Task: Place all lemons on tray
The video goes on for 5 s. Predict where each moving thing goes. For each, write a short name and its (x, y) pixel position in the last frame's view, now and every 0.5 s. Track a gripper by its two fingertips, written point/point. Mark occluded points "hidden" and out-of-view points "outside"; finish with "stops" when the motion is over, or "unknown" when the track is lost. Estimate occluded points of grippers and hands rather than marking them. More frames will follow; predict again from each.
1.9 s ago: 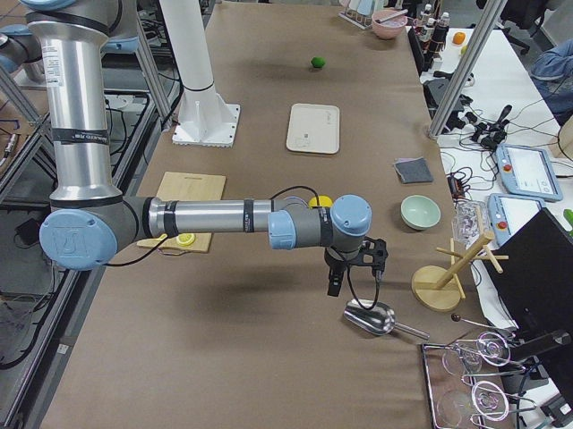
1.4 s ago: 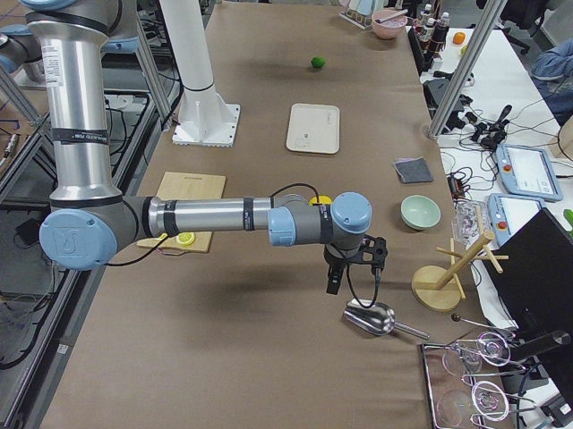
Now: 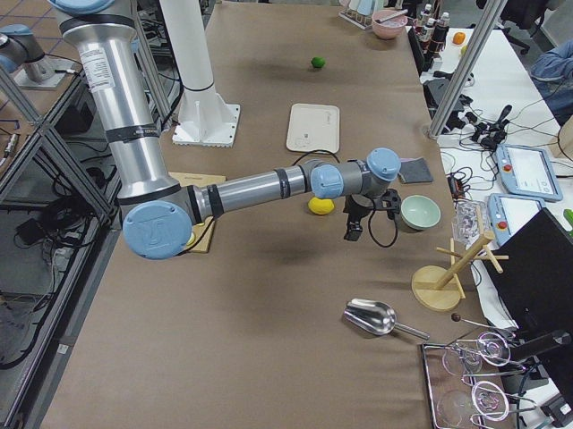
yellow lemon: (321, 205) (321, 205) (321, 205) (321, 205) (321, 205) (321, 205) (324, 190) (330, 163) (331, 144) (322, 136) (320, 136)
green lime: (318, 63) (318, 63) (318, 63) (318, 63) (318, 63) (318, 63) (320, 65) (324, 70) (326, 73) hidden hidden
right gripper (near arm): (350, 240)/(350, 232) (344, 229)/(343, 221) (338, 218)/(337, 209) (331, 211)/(331, 202) (326, 214)/(325, 203) (323, 214)/(323, 203) (325, 198)/(324, 188) (331, 172)/(330, 162) (331, 152)/(330, 142) (323, 143)/(322, 133) (322, 144)/(321, 134)
left gripper (far arm): outside outside outside (323, 55)/(324, 50) (320, 63)/(321, 57) (318, 65)/(319, 59) (319, 69)/(320, 63) (322, 74)/(324, 68) (323, 84)/(325, 78) (320, 104)/(321, 97) (322, 104)/(322, 98)

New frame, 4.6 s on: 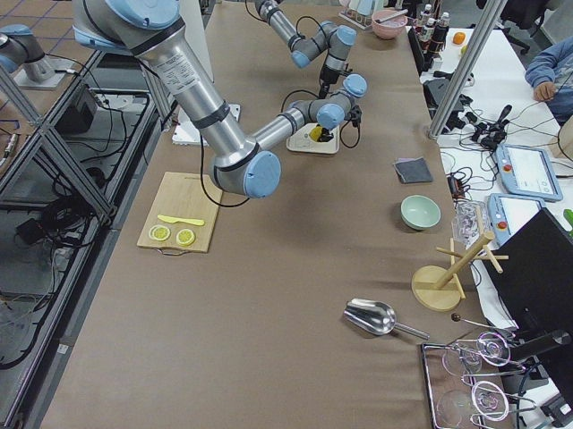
right gripper (near arm): (321, 141)/(321, 131) (322, 145)/(321, 134) (322, 148)/(321, 137) (330, 170)/(329, 160) (340, 197)/(338, 188) (346, 224)/(344, 215) (346, 250)/(345, 241) (347, 276)/(347, 267) (345, 294)/(346, 284) (341, 296)/(342, 286) (339, 296)/(340, 286)
left gripper (far arm): (320, 108)/(321, 102) (322, 103)/(323, 97) (325, 97)/(325, 91) outside outside outside outside outside outside outside outside

